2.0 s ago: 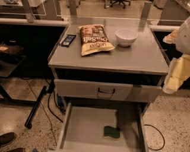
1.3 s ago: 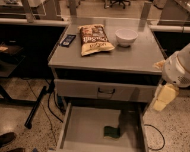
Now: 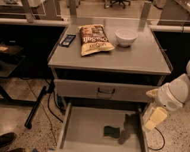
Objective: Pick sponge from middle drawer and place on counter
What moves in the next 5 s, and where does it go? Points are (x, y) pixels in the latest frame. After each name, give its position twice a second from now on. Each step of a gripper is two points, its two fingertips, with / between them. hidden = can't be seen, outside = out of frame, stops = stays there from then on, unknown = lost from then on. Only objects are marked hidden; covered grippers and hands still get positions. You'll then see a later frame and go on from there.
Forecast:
robot gripper with yellow fingers: (145, 130)/(146, 93) (145, 134)/(146, 98) (145, 138)/(145, 103) (137, 145)/(138, 110) (133, 145)/(134, 112) (129, 145)/(131, 114) (122, 145)/(128, 118) (122, 147)/(127, 119) (119, 147)/(125, 121) (117, 146)/(124, 121) (113, 145)/(120, 121)

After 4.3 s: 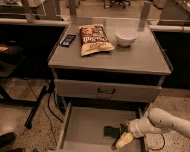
robot gripper with yellow fingers: (118, 147)/(124, 121) (114, 145)/(121, 121) (112, 145)/(119, 122) (110, 146)/(118, 122) (108, 146)/(115, 121) (108, 148)/(115, 123) (107, 150)/(115, 124) (107, 146)/(114, 125) (107, 139)/(112, 127) (107, 139)/(112, 128) (107, 140)/(112, 128)

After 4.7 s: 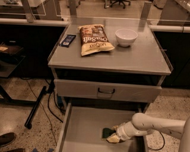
green and yellow sponge: (111, 135) (111, 136) (113, 133) (120, 130) (128, 127) (134, 124) (139, 119) (146, 109) (150, 100) (150, 91) (154, 70)
robot gripper with yellow fingers: (107, 139)/(112, 128) (107, 140)/(112, 129) (109, 137)/(115, 126) (117, 133)/(122, 123) (124, 129)/(130, 120) (130, 126)/(136, 117) (134, 121)/(140, 113) (141, 111)/(149, 102) (144, 102)/(153, 92) (144, 93)/(154, 83) (148, 73)/(159, 62)

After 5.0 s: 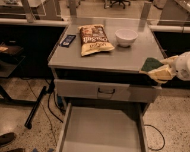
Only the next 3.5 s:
green and yellow sponge: (154, 70) (153, 62) (146, 55) (138, 52) (137, 54) (136, 57) stops
robot gripper with yellow fingers: (148, 73)/(159, 62) (147, 65)/(157, 55) (140, 58)/(149, 49) (133, 55)/(142, 47) (132, 57)/(140, 49) (130, 59)/(139, 51) (130, 61)/(139, 52) (130, 61)/(139, 52)

